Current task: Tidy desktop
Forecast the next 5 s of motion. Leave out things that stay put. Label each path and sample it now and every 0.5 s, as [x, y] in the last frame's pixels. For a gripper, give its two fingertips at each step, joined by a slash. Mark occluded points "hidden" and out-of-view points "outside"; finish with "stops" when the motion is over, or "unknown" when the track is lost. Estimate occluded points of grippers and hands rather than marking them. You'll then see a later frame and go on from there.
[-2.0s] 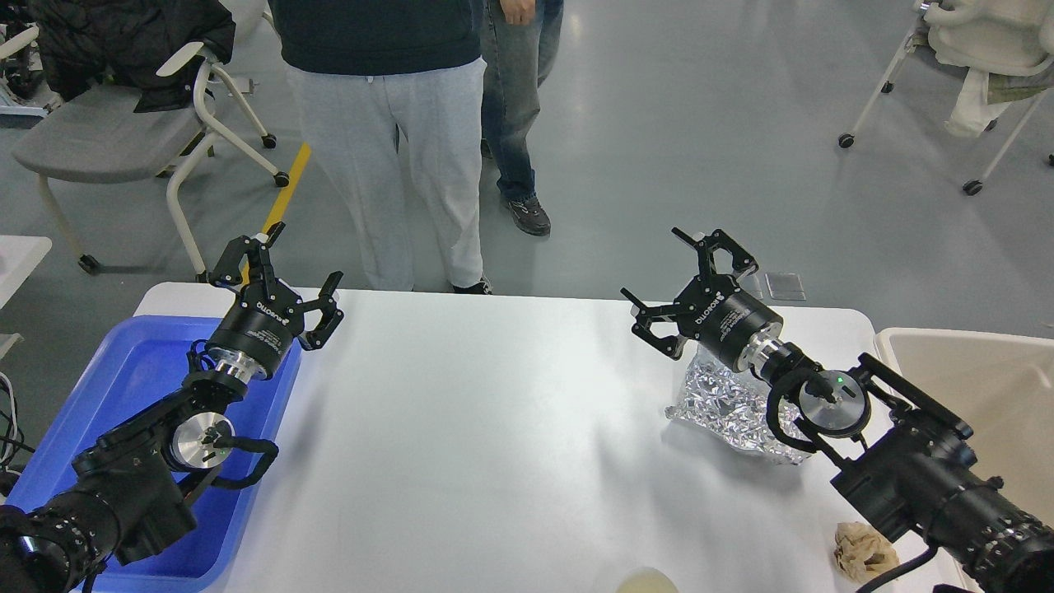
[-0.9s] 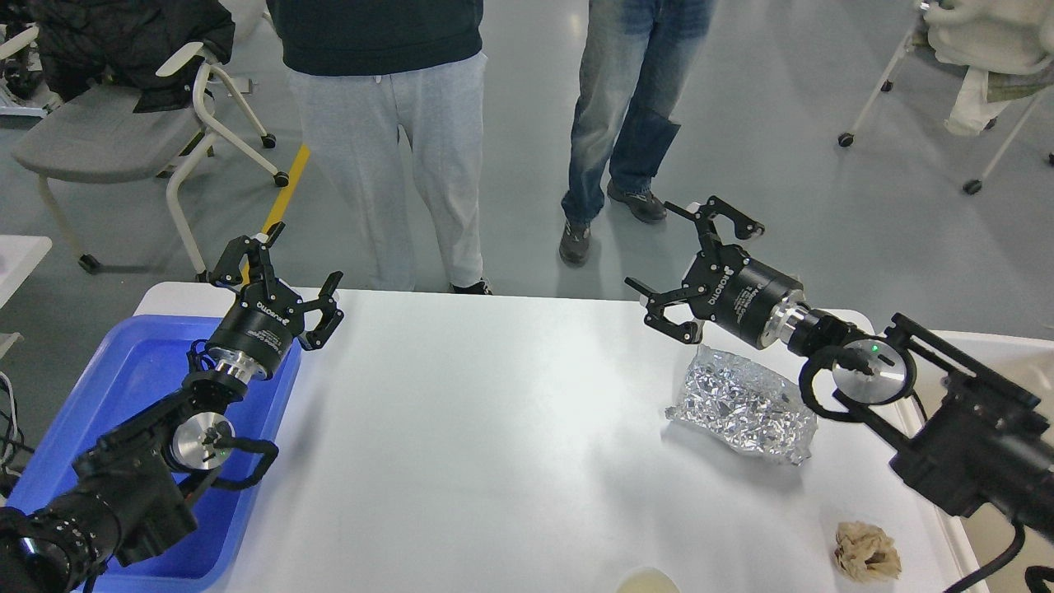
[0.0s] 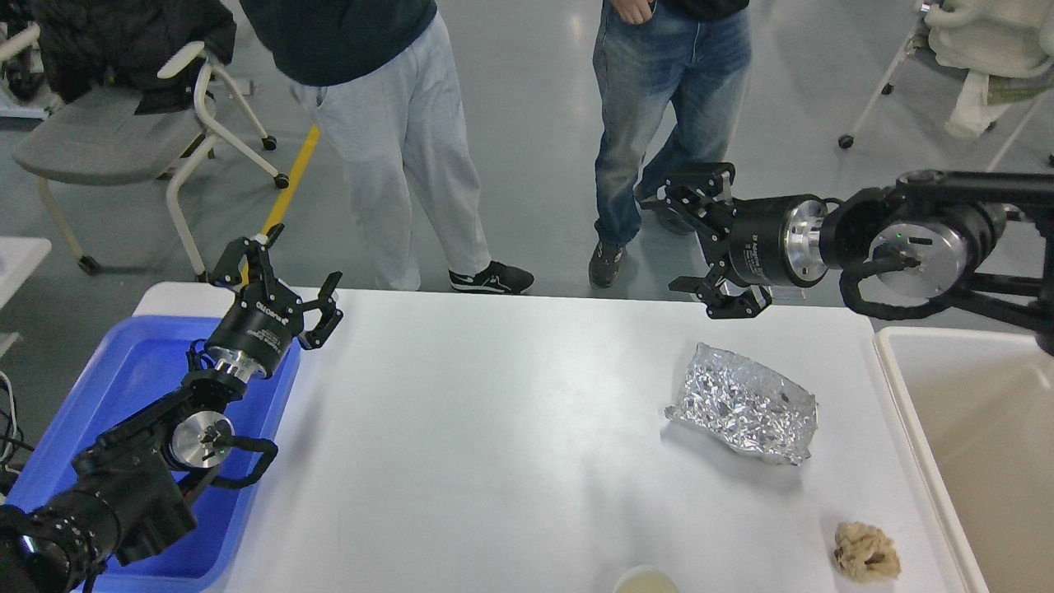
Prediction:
robot's right gripper: [657, 189]/[682, 262] [687, 292]/[731, 354] [700, 337]/[753, 395] [697, 365]/[767, 407] [724, 438]/[802, 471] [708, 485]/[783, 523] [670, 520]/[743, 553] [656, 548]/[728, 579] [647, 563]/outside [639, 562]/[707, 591] [646, 576]/[677, 588]

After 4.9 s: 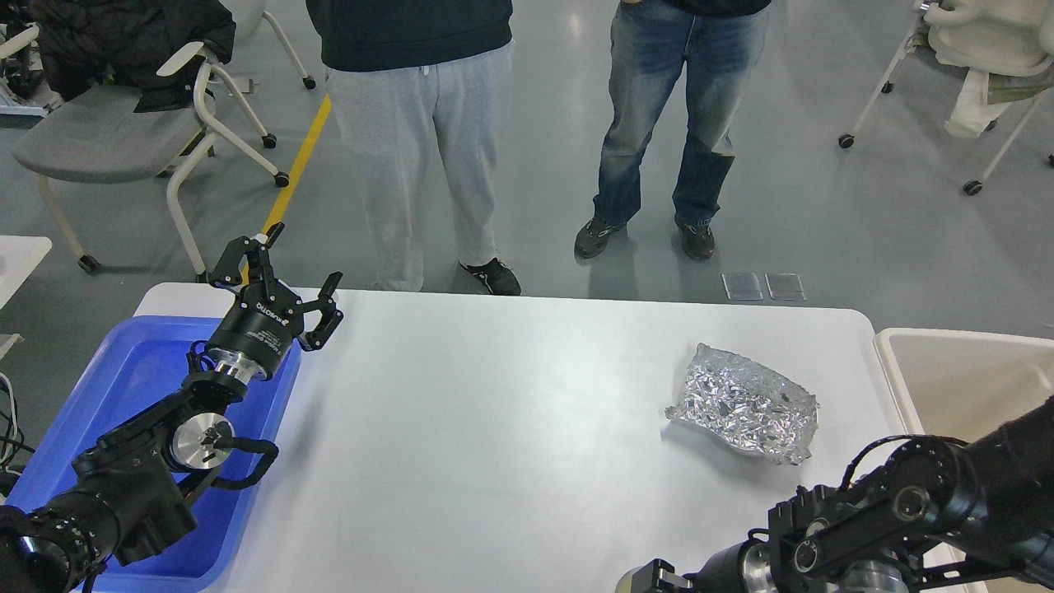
white paper cup: [642, 591] [634, 590] [631, 556] [671, 397] [738, 216] [922, 197] hidden hidden hidden hidden hidden
robot's right gripper: [645, 574]/[680, 589] [659, 580]/[659, 580] [660, 541]/[660, 541] [700, 369]/[700, 369] [756, 209]/[756, 209] [931, 187]/[931, 187] outside outside outside outside outside

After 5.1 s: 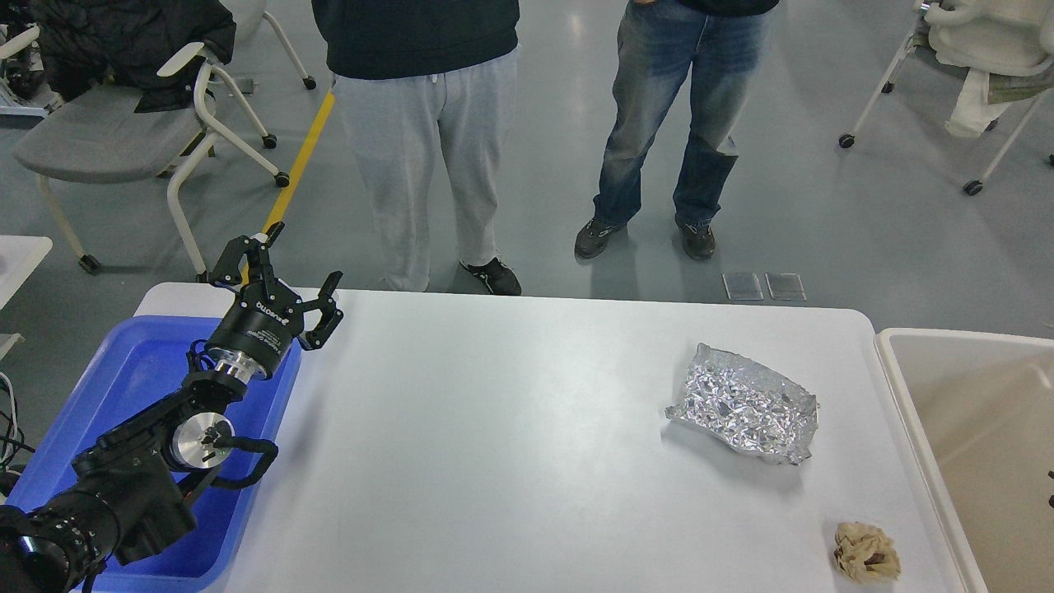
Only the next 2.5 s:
robot's right gripper: outside outside outside [993, 192]/[932, 244] [782, 120]/[727, 176] unknown

